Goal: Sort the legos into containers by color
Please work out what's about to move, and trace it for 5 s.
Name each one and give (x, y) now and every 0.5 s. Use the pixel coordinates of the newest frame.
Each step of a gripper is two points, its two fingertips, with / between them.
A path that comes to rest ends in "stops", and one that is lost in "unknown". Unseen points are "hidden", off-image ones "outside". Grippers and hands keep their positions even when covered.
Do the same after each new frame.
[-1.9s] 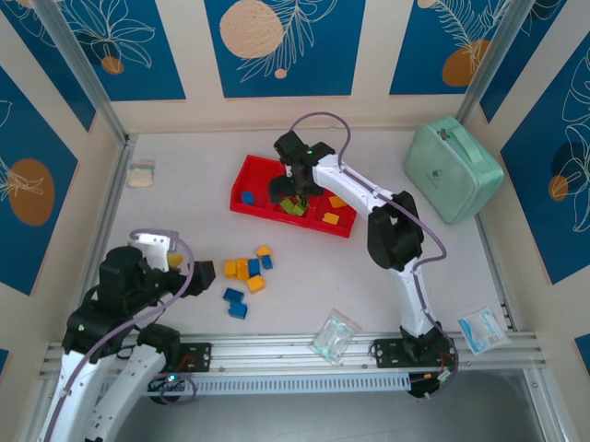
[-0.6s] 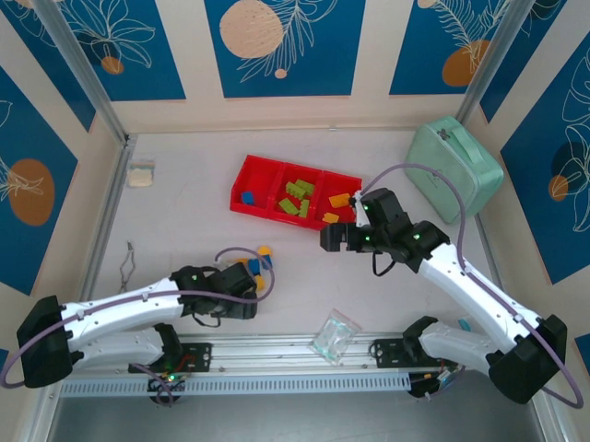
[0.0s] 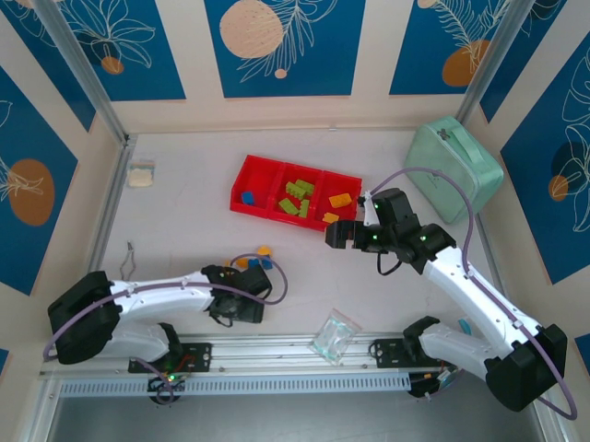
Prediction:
robot's left gripper: (226, 309)/(254, 313) (229, 307)/(249, 309) (234, 305)/(248, 307) (237, 252)/(252, 253) (238, 190)/(251, 191) (253, 182)/(266, 184) (231, 186)/(261, 189) (247, 243)/(273, 251) (260, 240)/(279, 248) (255, 245)/(272, 252) (255, 251)/(266, 256)
robot's right gripper: (330, 235)/(360, 237) (331, 234)/(360, 237) (339, 230)/(368, 234) (346, 228)/(375, 232) (346, 231)/(374, 236) (349, 235)/(378, 239) (348, 237)/(376, 241) (345, 238)/(372, 243) stops

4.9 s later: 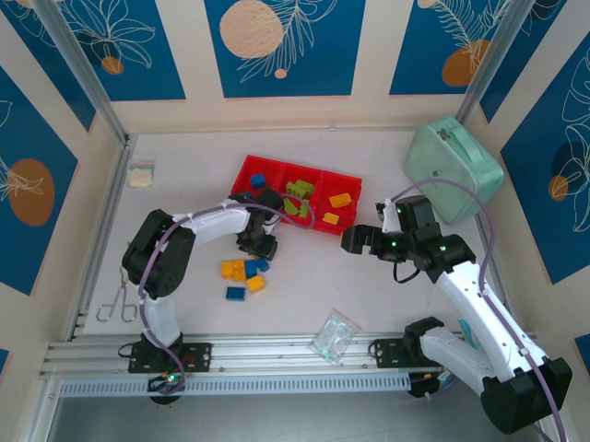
small orange lego brick: (257, 252) (255, 248) hidden hidden (335, 206) stops
robot's left gripper: (254, 251)/(266, 256) (255, 243)/(265, 246) (282, 191)/(292, 191) (330, 195)/(339, 196) (330, 195)/(343, 197) (301, 195)/(331, 201) (243, 251)/(270, 260) (257, 253)/(277, 268) (256, 254)/(271, 267) (259, 262)/(270, 271) (259, 263)/(266, 269)
robot's right gripper: (345, 240)/(372, 246) (345, 240)/(373, 245) (349, 239)/(377, 244) (359, 239)/(389, 243) (362, 239)/(392, 245) (357, 242)/(386, 247) (349, 244)/(376, 249) (346, 244)/(373, 250) (350, 245)/(378, 251) stops

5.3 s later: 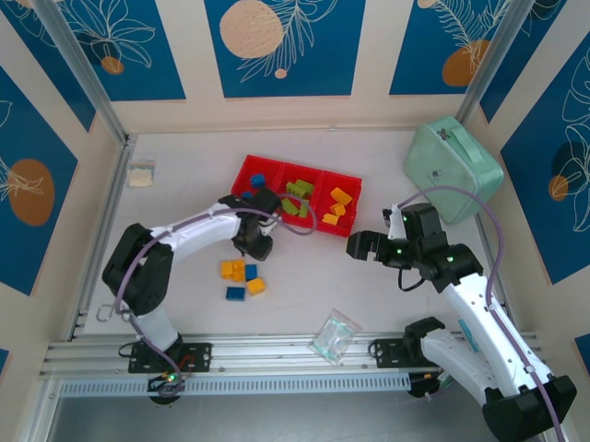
blue lego brick: (251, 273) (251, 273) (251, 273) (251, 273) hidden hidden hidden (253, 272) (253, 272) (253, 268) (253, 251)
robot's left gripper: (253, 249)/(261, 254) (243, 184)/(253, 186) (249, 180)/(265, 183) (220, 196)/(249, 198) (217, 268)/(244, 266) (239, 275)/(262, 274) (252, 266)/(273, 265) (257, 261)/(278, 261) (244, 258)/(267, 263) (249, 264)/(265, 269) (253, 269)/(267, 274)

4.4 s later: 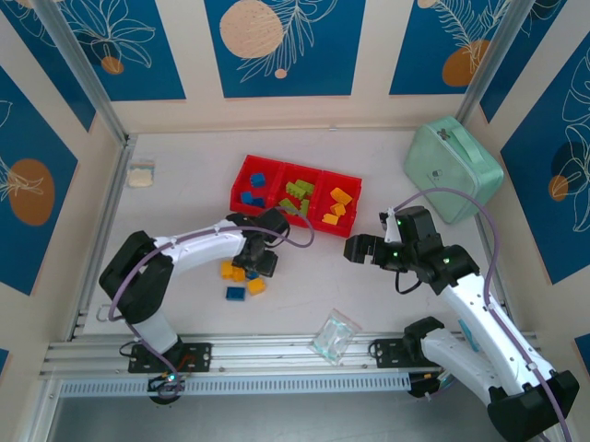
blue lego brick: (253, 272) (253, 254) (253, 237) (253, 219) (258, 175) (256, 190) stops
long orange lego brick: (239, 270) (234, 266) (228, 262) (223, 258) (223, 258) (223, 258) (223, 258) (223, 258) (225, 258) (229, 258) (235, 256)
orange lego brick: (227, 270) (218, 271) (210, 272) (202, 273) stops
robot's left gripper: (247, 264)/(265, 270) (254, 267)/(266, 271) (259, 269)/(267, 272) (249, 215)/(258, 216) (256, 165)/(265, 165) (243, 164)/(265, 165) (207, 231)/(234, 228) (203, 264)/(231, 259) (214, 260)/(240, 256) (219, 260)/(241, 258) (227, 260)/(236, 259)

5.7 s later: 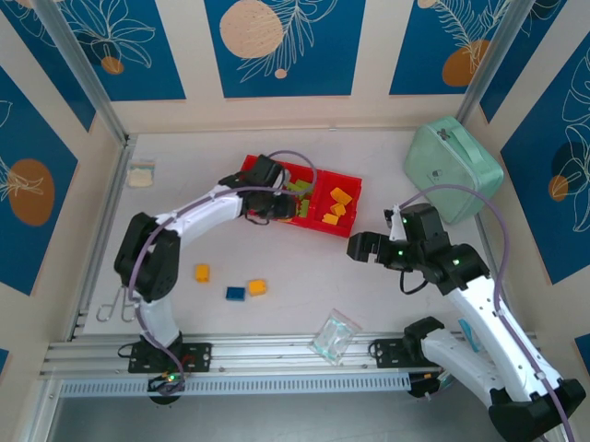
small orange lego brick: (337, 209) (337, 209) hidden (322, 203) (322, 203) (322, 203) (322, 203) (322, 203) (322, 203) (322, 203) hidden
long orange lego brick: (284, 213) hidden (333, 208) stops
orange lego brick: (202, 273) hidden hidden (202, 273) hidden hidden (210, 273) (219, 257) hidden hidden hidden
robot's left gripper: (284, 213)/(293, 213) (337, 193)/(344, 195) (320, 195)/(345, 200) (241, 201)/(277, 207) (180, 276)/(215, 274) (192, 277)/(215, 274) (203, 270)/(214, 268) (218, 253)/(227, 251) (278, 197)/(287, 196) (317, 193)/(326, 195) (307, 196)/(331, 202)
robot's right gripper: (352, 247)/(382, 253) (363, 253)/(393, 261) (368, 258)/(398, 267) (351, 249)/(380, 257) (342, 250)/(370, 256) (344, 250)/(372, 256) (344, 250)/(373, 255) (345, 250)/(375, 255) (350, 251)/(380, 257) (357, 255)/(387, 261) (356, 256)/(387, 262)

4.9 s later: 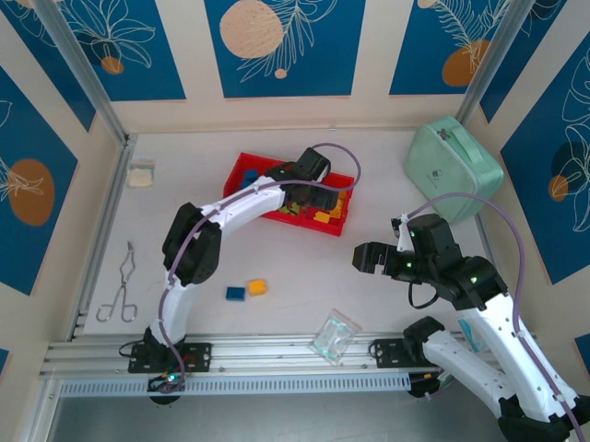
orange lego brick: (257, 287) (257, 287) hidden hidden hidden hidden hidden hidden hidden hidden (336, 192)
robot's left gripper: (310, 196)/(331, 201) (270, 208)/(300, 217) (231, 272)/(260, 286) (239, 284)/(262, 298) (248, 280)/(266, 292) (252, 284)/(264, 292) (254, 282)/(265, 288) (285, 223)/(298, 228) (316, 198)/(327, 200) (320, 176)/(342, 181) (277, 197)/(309, 206)
robot's right gripper: (357, 256)/(387, 261) (354, 255)/(384, 261) (342, 253)/(372, 258) (338, 253)/(369, 257) (339, 253)/(370, 256) (338, 252)/(369, 255) (339, 251)/(370, 255) (341, 251)/(372, 255) (353, 255)/(385, 258) (357, 256)/(388, 261) (353, 257)/(383, 262)

